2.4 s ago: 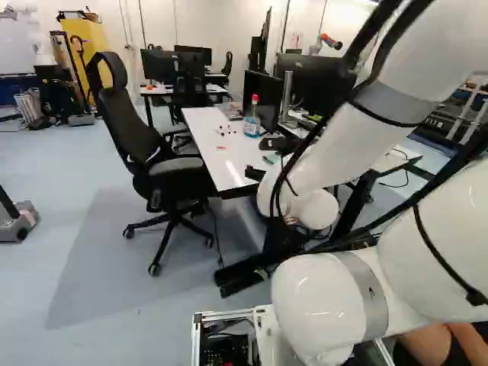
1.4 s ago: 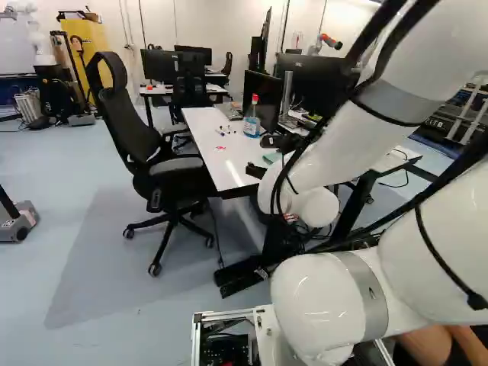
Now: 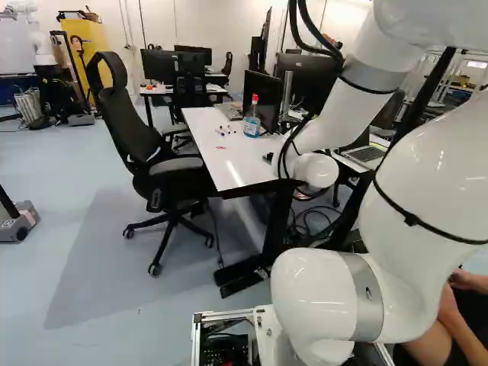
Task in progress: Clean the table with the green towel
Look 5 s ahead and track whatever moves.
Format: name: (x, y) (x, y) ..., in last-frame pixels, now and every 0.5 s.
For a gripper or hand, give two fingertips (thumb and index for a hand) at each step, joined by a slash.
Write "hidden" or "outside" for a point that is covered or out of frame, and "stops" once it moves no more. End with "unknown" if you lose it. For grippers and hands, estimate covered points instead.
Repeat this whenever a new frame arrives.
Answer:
human hand on the right: (447, 274)/(438, 261) (442, 271)/(436, 259) (441, 271)/(430, 257) (441, 271)/(427, 255) (441, 271)/(425, 255) (441, 271)/(424, 254) (441, 269)/(424, 254) (442, 264)/(424, 255) (442, 266)/(424, 255) (441, 268)/(425, 255) (442, 271)/(426, 255)
robot's right gripper: (273, 156)/(303, 159) (277, 152)/(306, 155) (279, 148)/(307, 152) (279, 148)/(306, 151) (278, 151)/(304, 154) (278, 153)/(304, 157) (277, 155)/(304, 159) (277, 156)/(304, 159) (284, 157)/(296, 159) (288, 158)/(291, 158) (289, 152)/(292, 152)

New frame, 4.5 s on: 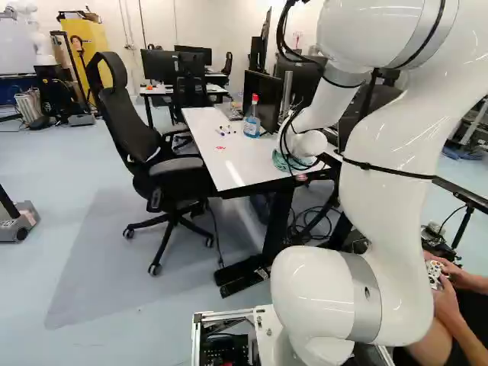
green towel: (292, 160) (290, 159) (287, 157) (281, 154) (274, 152) (269, 150) (262, 149) (256, 147) (249, 143) (242, 141) (236, 140)
human hand on the left: (441, 276)/(432, 289) (440, 275)/(432, 289) (439, 274)/(432, 289) (438, 274)/(432, 289) (439, 274)/(431, 288) (439, 275)/(430, 288) (438, 275)/(429, 288) (436, 276)/(427, 288) (436, 275)/(425, 288) (436, 275)/(423, 287) (439, 275)/(422, 286)
robot's right gripper: (288, 158)/(291, 158) (289, 152)/(292, 152) (286, 147)/(289, 148) (281, 145)/(284, 145) (275, 142)/(278, 142) (269, 139)/(273, 139) (263, 140)/(266, 140) (256, 137)/(259, 137) (249, 134)/(252, 134) (242, 132)/(244, 132) (236, 131)/(238, 131)

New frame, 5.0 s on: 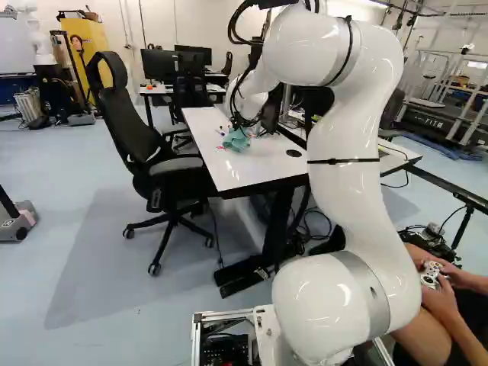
green towel: (236, 140) (236, 141) (236, 143) (235, 144) (235, 145) (235, 145) (235, 146) (235, 146) (232, 146) (223, 146) (221, 150)
robot's right gripper: (236, 131)/(238, 131) (236, 132)/(238, 132) (235, 135)/(238, 135) (235, 138)/(237, 138) (234, 139)/(237, 139) (235, 142)/(237, 142) (235, 144)/(238, 144) (235, 143)/(238, 143) (229, 143)/(232, 143) (220, 143)/(223, 143) (217, 147)/(219, 147)

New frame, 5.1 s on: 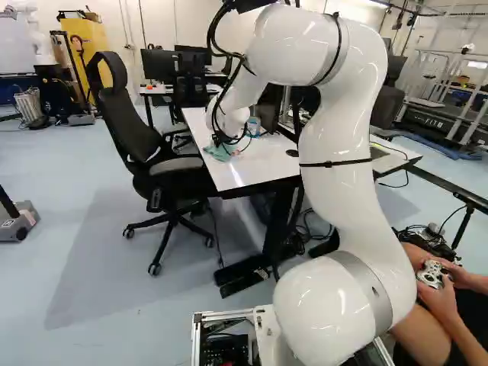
green towel: (220, 151) (228, 151) (233, 149) (229, 147) (225, 145) (218, 146) (217, 149) (223, 152) (230, 151) stops
blue-capped marker: hidden (220, 133) (220, 133) hidden hidden hidden (208, 133) stops
robot's right gripper: (218, 148)/(220, 147) (227, 148)/(230, 148) (234, 147)/(237, 147) (231, 143)/(234, 143) (223, 141)/(226, 141) (215, 143)/(218, 142) (215, 147)/(218, 146) (223, 148)/(226, 148) (230, 147)/(233, 147) (230, 145)/(233, 145) (230, 143)/(233, 143)

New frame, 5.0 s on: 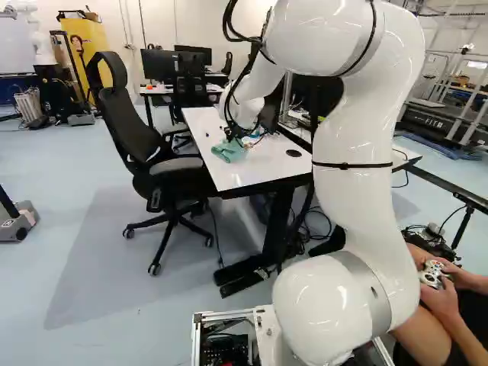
green towel: (230, 151) (228, 151) (226, 153) (226, 153) (226, 153) (230, 153) (241, 153) (252, 153) (262, 153) (272, 151) (281, 151)
human hand on the left: (444, 278)/(420, 283) (446, 279)/(420, 282) (447, 279)/(421, 281) (446, 278)/(422, 282) (443, 277)/(422, 284) (445, 275)/(423, 285) (444, 275)/(426, 288) (444, 274)/(429, 287) (444, 274)/(431, 287) stops
human hand on the right: (442, 270)/(421, 260) (443, 268)/(422, 259) (443, 268)/(422, 259) (443, 267)/(423, 257) (442, 265)/(424, 255) (441, 268)/(426, 255) (439, 267)/(431, 257) (440, 263)/(433, 257) (440, 262)/(433, 257) (438, 263)/(431, 257) (438, 263)/(429, 257)
robot's right gripper: (230, 143)/(233, 143) (227, 143)/(230, 143) (225, 144)/(228, 144) (223, 144)/(226, 144) (222, 144)/(226, 144) (227, 144)/(230, 144) (238, 144)/(241, 144) (249, 144)/(253, 144) (260, 144)/(264, 144) (271, 143)/(274, 143) (280, 142)/(283, 142)

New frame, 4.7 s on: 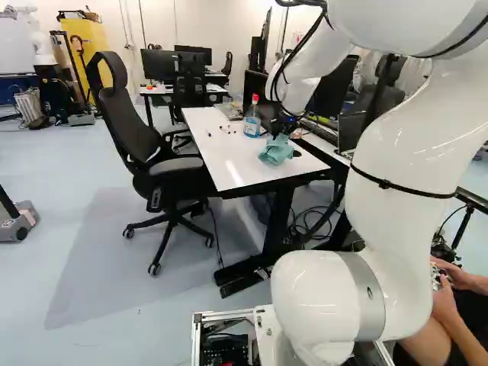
green towel: (276, 151) (285, 150) (293, 150) (300, 151) (298, 156) stops
human hand on the left: (442, 276)/(432, 290) (443, 277)/(432, 289) (443, 277)/(433, 289) (442, 277)/(433, 289) (437, 275)/(432, 290) (436, 276)/(432, 290) (433, 278)/(431, 290) (433, 280)/(430, 290) (432, 282)/(429, 291) stops
human hand on the right: (438, 263)/(429, 257) (437, 263)/(429, 257) (437, 262)/(428, 256) (437, 262)/(428, 256) (438, 262)/(428, 256) (437, 262)/(428, 256) (438, 262)/(428, 256) (437, 263)/(430, 257) (436, 264)/(432, 258) (442, 268)/(435, 259) (448, 271)/(439, 262)
robot's right gripper: (274, 142)/(278, 142) (284, 141)/(287, 142) (294, 141)/(297, 142) (299, 141)/(303, 142) (293, 140)/(309, 142) (288, 137)/(316, 141) (288, 137)/(316, 141) (285, 138)/(313, 142) (279, 141)/(307, 144) (271, 145)/(300, 147) (262, 151)/(292, 153)

